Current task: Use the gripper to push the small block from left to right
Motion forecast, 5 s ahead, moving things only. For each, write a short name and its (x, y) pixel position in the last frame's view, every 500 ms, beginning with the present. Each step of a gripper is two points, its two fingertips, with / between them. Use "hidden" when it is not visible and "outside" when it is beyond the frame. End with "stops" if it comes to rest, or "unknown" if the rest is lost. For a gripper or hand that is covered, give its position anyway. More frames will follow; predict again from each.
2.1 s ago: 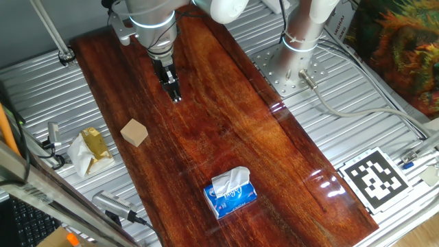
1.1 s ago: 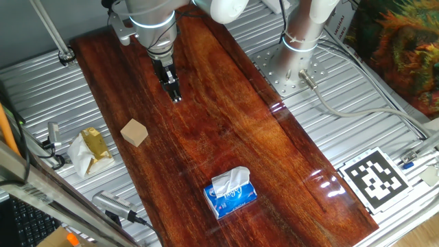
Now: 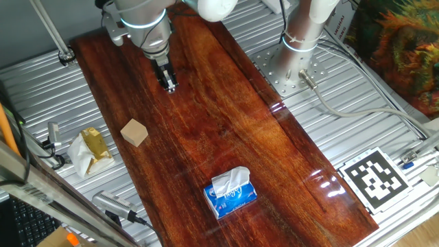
gripper: (171, 93)/(168, 87) (170, 89)/(170, 89) (163, 93)/(163, 93) (139, 107)/(139, 107) (117, 116)/(117, 116) (118, 118)/(118, 118) (117, 124)/(117, 124) (110, 134)/(110, 134) (113, 136)/(113, 136) (113, 138)/(113, 138) (115, 141)/(115, 141)

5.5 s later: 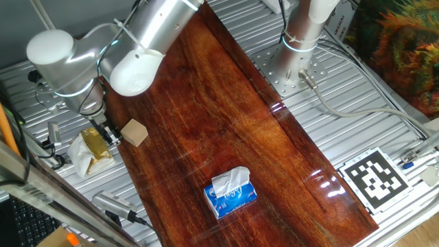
small wooden block: (134, 133) (134, 133) (134, 133) (138, 130) (140, 127) (140, 126) (141, 126) stops
gripper: (117, 143)/(117, 143) (121, 143)/(121, 143) (123, 141)/(123, 141) (126, 138)/(126, 138) (126, 133)/(126, 133) (127, 130)/(127, 130) (128, 129)/(128, 129) (129, 127)/(129, 127) (129, 130)/(129, 130) (131, 132)/(131, 132) (133, 131)/(133, 131)

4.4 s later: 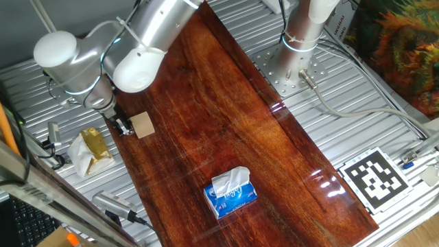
small wooden block: (143, 125) (143, 124) (148, 122) (154, 119) (165, 114) (177, 108) (186, 105) (194, 102) (200, 99) (203, 97) (205, 97)
gripper: (131, 132)/(131, 132) (133, 131)/(133, 131) (138, 127)/(138, 127) (144, 123)/(144, 123) (158, 117)/(158, 117) (170, 115)/(170, 115) (179, 114)/(179, 114) (186, 110)/(186, 110) (192, 107)/(192, 107) (195, 105)/(195, 105) (195, 104)/(195, 104)

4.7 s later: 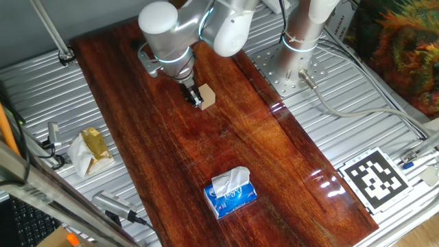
gripper: (195, 105)/(195, 105) (195, 104)/(195, 104) (194, 104)/(194, 104) (196, 104)/(196, 104) (201, 103)/(201, 103) (201, 103)/(201, 103) (188, 105)/(188, 105) (169, 106)/(169, 106) (164, 99)/(164, 99) stops

